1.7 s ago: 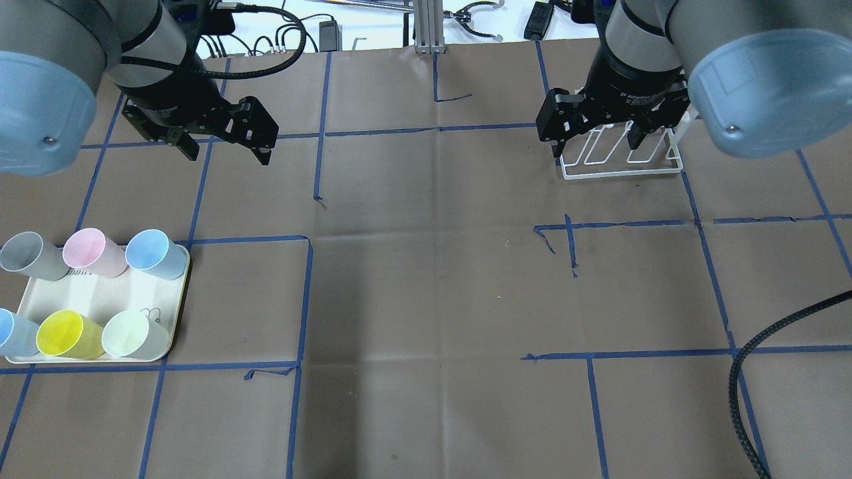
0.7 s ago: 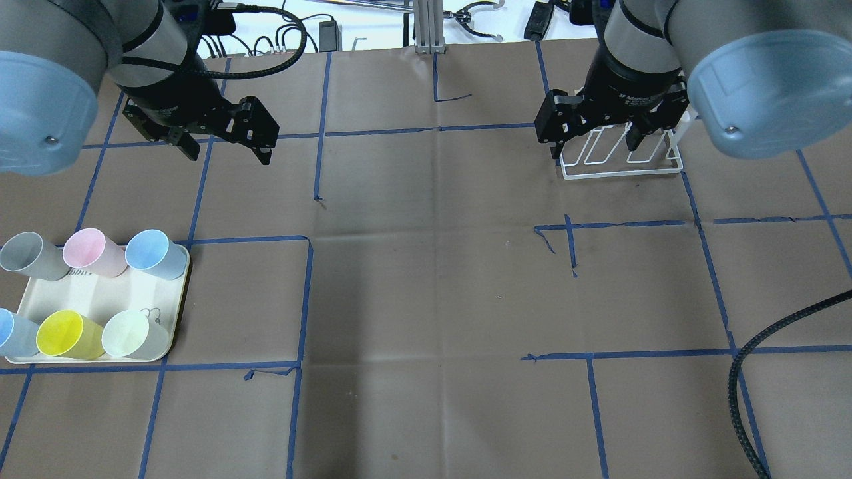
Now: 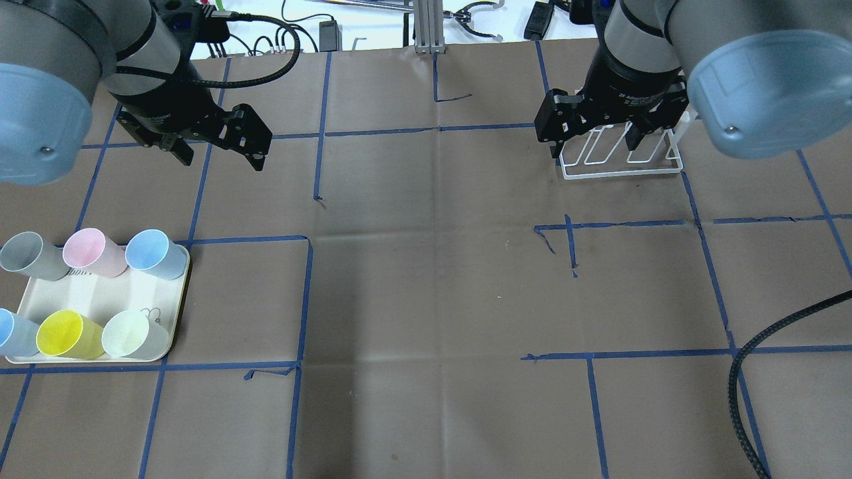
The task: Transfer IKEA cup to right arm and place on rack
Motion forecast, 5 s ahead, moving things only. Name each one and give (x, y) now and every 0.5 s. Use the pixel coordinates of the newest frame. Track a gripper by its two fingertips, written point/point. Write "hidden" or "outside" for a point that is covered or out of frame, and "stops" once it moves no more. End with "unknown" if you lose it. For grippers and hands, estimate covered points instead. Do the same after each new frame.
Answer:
light blue cup: (157, 254) (157, 254) (157, 254) (157, 254) (157, 254) (157, 254) (157, 254) (156, 254) (147, 250) (131, 240) (109, 191)
robot's left gripper: (193, 160)/(258, 164) (124, 168)/(186, 172) (66, 200)/(124, 203) (91, 221)/(145, 224) (118, 232)/(167, 234) (136, 245)/(182, 247) (141, 252)/(186, 254) (154, 254)/(180, 255) (160, 248)/(161, 248) (134, 228)/(136, 228) (92, 178)/(93, 178)
robot's right gripper: (556, 153)/(625, 146) (556, 153)/(625, 147) (556, 153)/(625, 147) (556, 153)/(625, 147) (555, 153)/(624, 147) (555, 154)/(624, 148) (555, 155)/(624, 149) (554, 156)/(623, 149) (552, 155)/(620, 149) (513, 119)/(576, 130) (461, 84)/(506, 126)

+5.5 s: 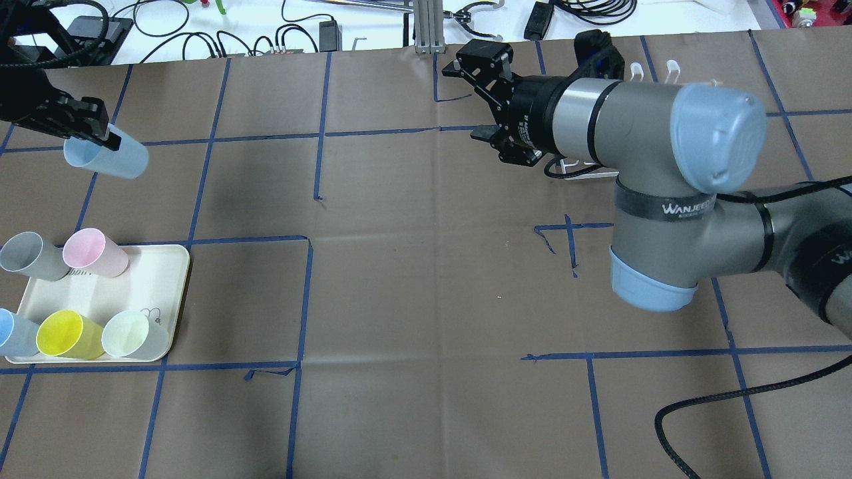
light blue cup: (106, 152) (171, 106) (235, 60) (286, 51) (343, 61) (367, 77) (389, 92) (396, 94) stops
robot's left gripper: (113, 146)/(115, 146) (170, 71)/(171, 71) (236, 54)/(237, 55) (301, 64)/(301, 65) (342, 80)/(342, 80) (371, 106)/(372, 107) (387, 114)/(388, 115) (393, 115)/(394, 116) stops
robot's right gripper: (449, 71)/(475, 128) (457, 71)/(472, 131) (472, 62)/(485, 123) (480, 60)/(491, 121) (479, 62)/(491, 123) (477, 69)/(489, 128) (479, 70)/(490, 129) (477, 79)/(484, 140) (443, 79)/(454, 138) (428, 71)/(440, 130) (413, 66)/(427, 123)

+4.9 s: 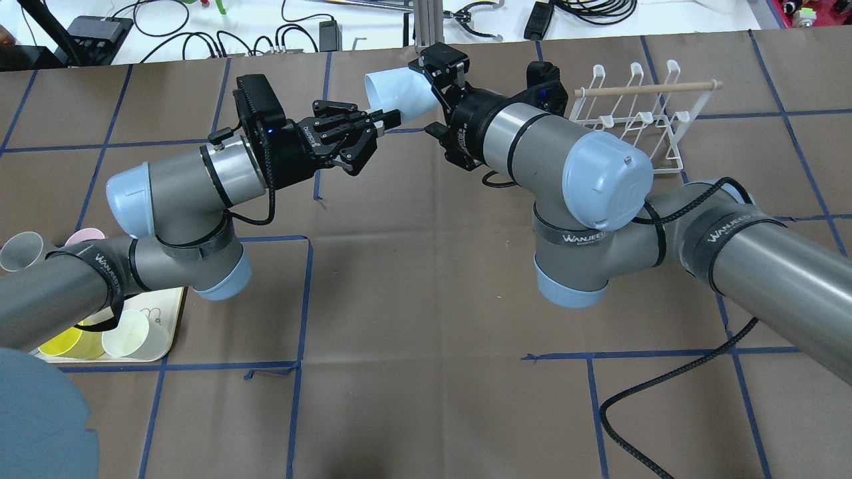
light blue cup: (402, 94) (402, 94) (401, 94) (402, 96) (399, 97) (403, 95) (440, 73) (476, 52) (521, 37) (568, 24) (616, 10)
robot's left gripper: (398, 114)/(399, 115) (398, 113)/(399, 114) (398, 113)/(399, 114) (398, 112)/(399, 112) (395, 106)/(399, 111) (377, 93)/(400, 118) (334, 80)/(364, 112) (293, 66)/(326, 89) (238, 66)/(282, 66) (232, 105)/(286, 101) (202, 139)/(267, 137)
robot's right gripper: (416, 66)/(430, 124) (404, 62)/(419, 119) (398, 61)/(413, 116) (396, 70)/(407, 111) (394, 70)/(406, 111) (393, 69)/(406, 111) (398, 66)/(409, 108) (460, 28)/(471, 69) (522, 6)/(552, 25) outside outside

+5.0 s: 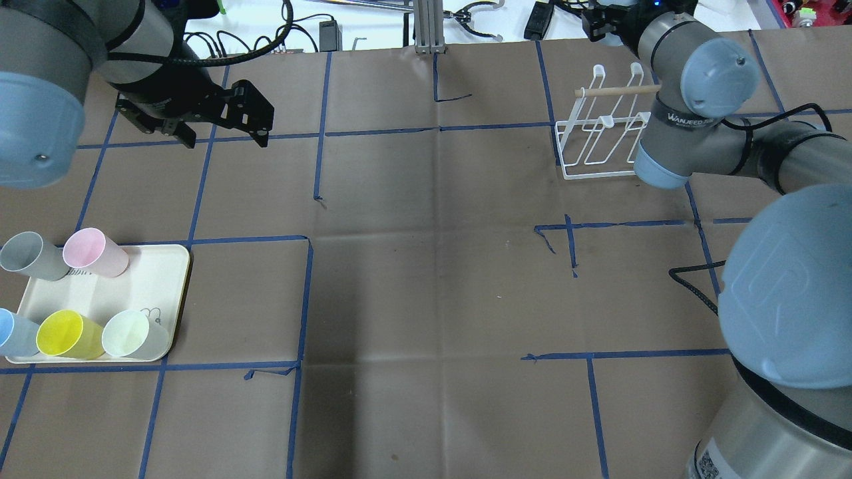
light blue cup: (619, 9) (611, 30) (602, 56) (589, 87) (591, 85) (591, 85) (591, 85) (591, 85) (591, 85) (591, 85) hidden
white cup: (134, 335) (134, 335) (134, 335) (134, 335) (134, 335) (134, 335) (134, 335) (134, 335) (133, 335) (128, 333) (106, 314)
robot's left gripper: (198, 141)/(264, 140) (180, 158)/(249, 158) (140, 170)/(210, 170) (58, 230)/(125, 227) (47, 291)/(110, 287) (69, 308)/(128, 305) (103, 320)/(156, 318) (116, 326)/(166, 324) (121, 330)/(162, 329) (143, 334)/(145, 334) (127, 317)/(129, 316)
robot's right gripper: outside (592, 21)/(629, 11) (583, 45)/(618, 35) (571, 56)/(612, 46) (568, 44)/(617, 31) (553, 14)/outside outside outside outside (517, 3)/(539, 54) (515, 21)/(534, 74)

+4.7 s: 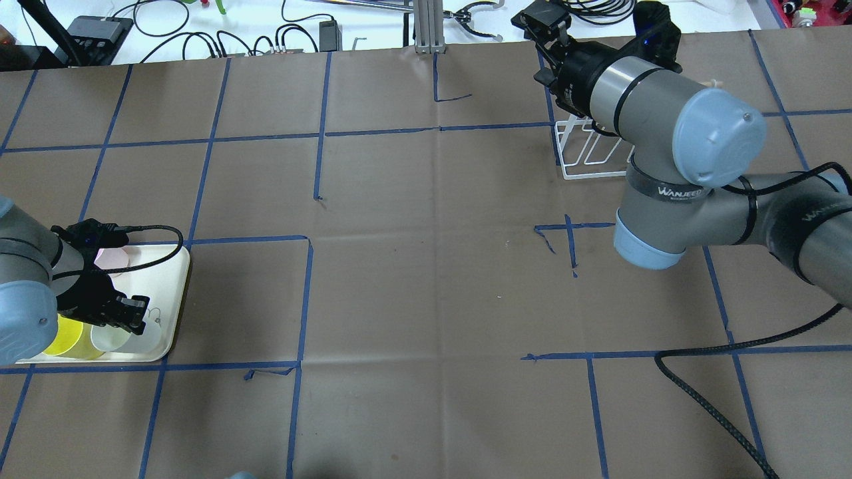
white cup: (124, 329) (86, 293) (30, 217) (73, 139) (147, 79) (221, 20) (277, 26) (333, 46) (363, 64) (377, 74) (400, 77)
robot's left gripper: (139, 329)/(140, 329) (100, 294)/(101, 294) (33, 213)/(34, 213) (80, 129)/(82, 129) (142, 46)/(143, 46) (207, 15)/(208, 15) (276, 42)/(277, 43) (326, 65)/(327, 66) (361, 90)/(362, 91) (374, 96)/(375, 97) (397, 100)/(397, 101)
robot's right gripper: (518, 18)/(538, 69) (505, 25)/(524, 79) (498, 28)/(517, 82) (497, 28)/(515, 83) (485, 34)/(502, 91) (485, 60)/(502, 114) (486, 60)/(502, 115) (486, 61)/(501, 116) (485, 63)/(497, 120) (483, 65)/(494, 122) (462, 57)/(471, 117)

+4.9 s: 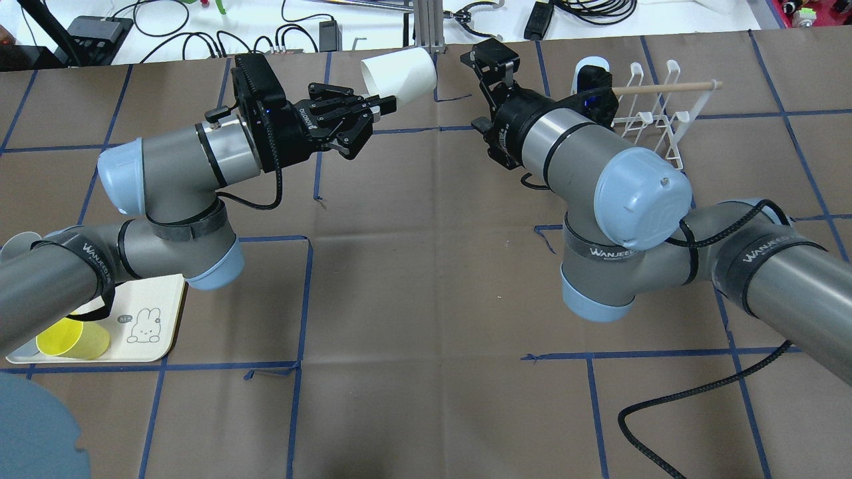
robot's left gripper: (395, 100)/(395, 101) (398, 101)/(399, 102) (399, 102)/(399, 103) (398, 101)/(399, 102) (398, 101)/(399, 102) (398, 101)/(399, 102) (398, 101)/(399, 102) (396, 96)/(399, 101) (379, 84)/(402, 112) (310, 67)/(339, 100) (263, 54)/(296, 79)
robot's right gripper: (467, 58)/(476, 118) (452, 56)/(461, 117) (425, 53)/(435, 114) (413, 42)/(424, 103) (410, 40)/(421, 100) (409, 41)/(420, 100) (407, 48)/(415, 91) (406, 49)/(414, 91) (407, 48)/(415, 90) (407, 47)/(415, 89) (413, 34)/(423, 76)

